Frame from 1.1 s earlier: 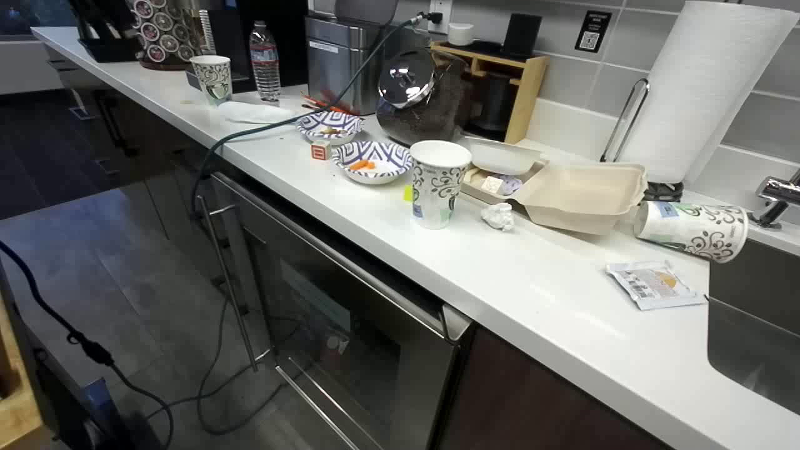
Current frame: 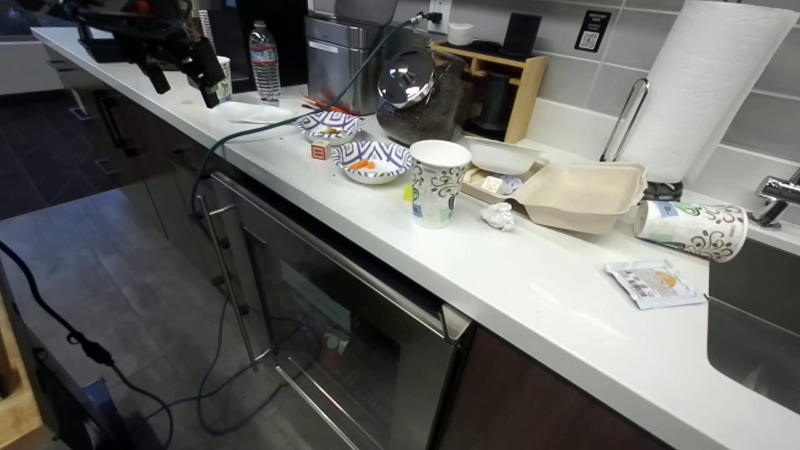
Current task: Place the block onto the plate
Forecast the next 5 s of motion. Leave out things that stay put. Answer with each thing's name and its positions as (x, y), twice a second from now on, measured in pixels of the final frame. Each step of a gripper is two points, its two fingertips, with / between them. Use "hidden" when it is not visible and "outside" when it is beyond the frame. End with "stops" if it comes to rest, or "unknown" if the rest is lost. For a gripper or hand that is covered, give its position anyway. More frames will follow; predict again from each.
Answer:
wooden letter block with red face: (321, 150) (321, 150) (321, 150) (321, 150) (321, 150) (321, 150) (320, 148) (321, 128) (326, 89) (348, 86) (416, 87)
gripper: (212, 106)/(166, 94) (239, 96)/(195, 93) (289, 100)/(244, 108) (302, 108)/(259, 116) (323, 129)/(283, 138) (343, 145)/(304, 150) (333, 157)/(307, 155) (326, 140)/(311, 139) (334, 90)/(316, 90) (354, 90)/(336, 90) (444, 88)/(428, 91)

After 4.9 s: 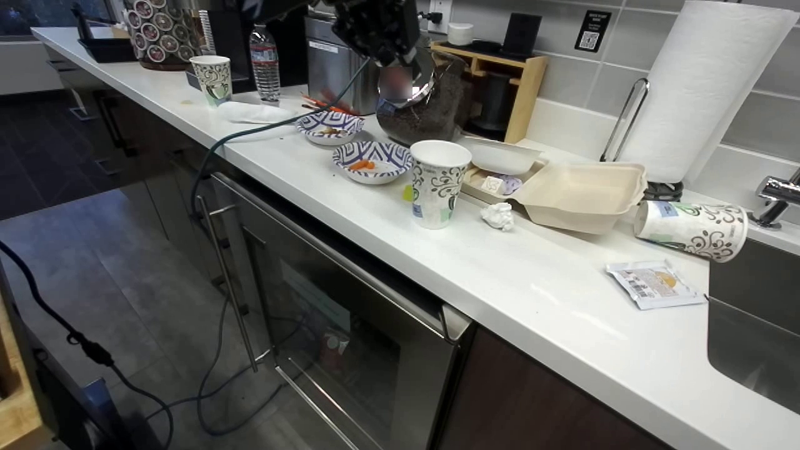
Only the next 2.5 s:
wooden letter block with red face: (395, 82) (475, 101) (483, 118) (477, 135) (471, 160) (468, 172)
gripper: (415, 77)/(399, 79) (492, 105)/(475, 107) (507, 111)/(489, 111) (489, 142)/(472, 141) (476, 157)/(458, 153) (493, 142)/(452, 135)

